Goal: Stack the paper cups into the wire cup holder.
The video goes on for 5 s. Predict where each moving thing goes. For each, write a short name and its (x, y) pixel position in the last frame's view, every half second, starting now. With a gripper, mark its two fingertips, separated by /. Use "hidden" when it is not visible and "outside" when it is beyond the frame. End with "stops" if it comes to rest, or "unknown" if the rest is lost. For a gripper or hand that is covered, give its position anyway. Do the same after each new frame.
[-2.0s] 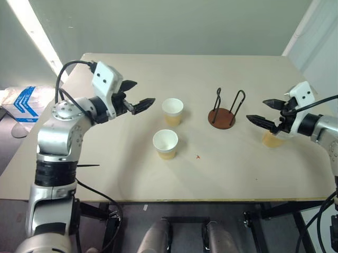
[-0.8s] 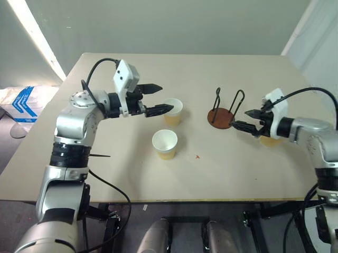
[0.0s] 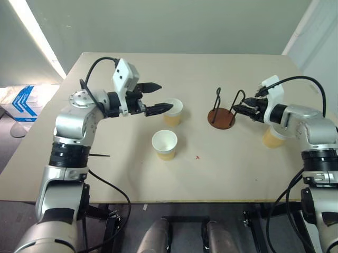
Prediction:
wire cup holder with wooden base: (224, 112) (222, 112) (206, 139) (204, 145) (205, 145) (205, 145) (205, 145) (205, 145) (205, 145) (207, 146) (209, 146)
yellow and white paper cup: (165, 144) (165, 144) (165, 144) (165, 144) (165, 144) (165, 144) (165, 144) (169, 132) (173, 119) (190, 119) (204, 123)
left gripper: (162, 87)/(173, 105) (164, 89)/(175, 108) (168, 98)/(174, 120) (169, 109)/(172, 133) (164, 116)/(166, 140) (158, 136)/(153, 161) (163, 137)/(157, 157) (167, 128)/(165, 142) (171, 120)/(173, 126) (187, 118)/(188, 126) (202, 120)/(201, 128)
right gripper: (242, 101)/(232, 107) (235, 104)/(231, 106) (220, 128)/(218, 131) (222, 138)/(217, 143) (229, 140)/(218, 156) (234, 130)/(224, 146) (234, 116)/(223, 136) (248, 114)/(237, 137) (261, 112)/(251, 138) (259, 117)/(248, 143) (261, 119)/(247, 144)

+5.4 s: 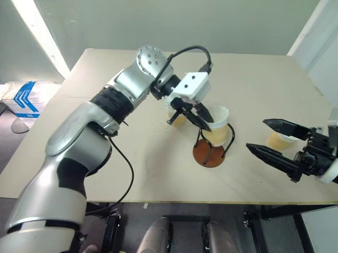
yellow and white paper cup: (215, 125) (214, 143) (213, 143) (211, 142) (210, 141) (209, 142) (207, 142) stops
yellow and white paper cup: (285, 136) (285, 135) (285, 135) (281, 134) (278, 128) (269, 111) (245, 117) (222, 124) (209, 133) (206, 139) (206, 139)
left gripper: (214, 122)/(211, 131) (226, 100)/(212, 126) (198, 86)/(195, 114) (187, 86)/(191, 112) (182, 92)/(185, 117) (169, 101)/(170, 126) (169, 101)/(171, 126) (170, 102)/(172, 127) (171, 101)/(172, 127) (168, 95)/(172, 121) (165, 95)/(166, 119)
right gripper: (262, 121)/(246, 144) (274, 117)/(255, 134) (285, 122)/(270, 142) (283, 127)/(274, 146) (279, 127)/(272, 136) (272, 115)/(263, 122) (248, 122)/(242, 129) (225, 129)/(221, 136) (212, 129)/(215, 144) (211, 109)/(213, 138) (229, 88)/(220, 114)

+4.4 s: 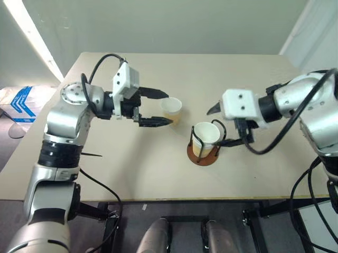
yellow and white paper cup: (205, 142) (205, 142) (206, 142) (206, 142) (206, 142) (209, 143) (210, 143) stops
yellow and white paper cup: (206, 139) (206, 139) (207, 139) (207, 139) (208, 139) (211, 140) (211, 140) stops
yellow and white paper cup: (171, 112) (171, 112) (172, 112) (172, 112) (174, 111) (188, 109) (202, 106) (211, 112) (213, 122) (213, 129) (214, 136)
left gripper: (169, 96)/(173, 121) (164, 93)/(166, 119) (168, 100)/(167, 120) (170, 106)/(168, 120) (172, 109)/(170, 116) (185, 111)/(187, 118) (198, 111)/(201, 119) (206, 114)/(208, 124) (209, 123)/(209, 133) (214, 117)/(209, 133) (224, 101)/(211, 127)
right gripper: (206, 114)/(212, 144) (229, 86)/(219, 112) (230, 94)/(221, 120) (231, 99)/(223, 124) (232, 96)/(221, 121) (240, 100)/(228, 125) (250, 115)/(237, 140) (255, 122)/(239, 148) (258, 123)/(240, 148) (261, 122)/(242, 146) (264, 119)/(244, 142)

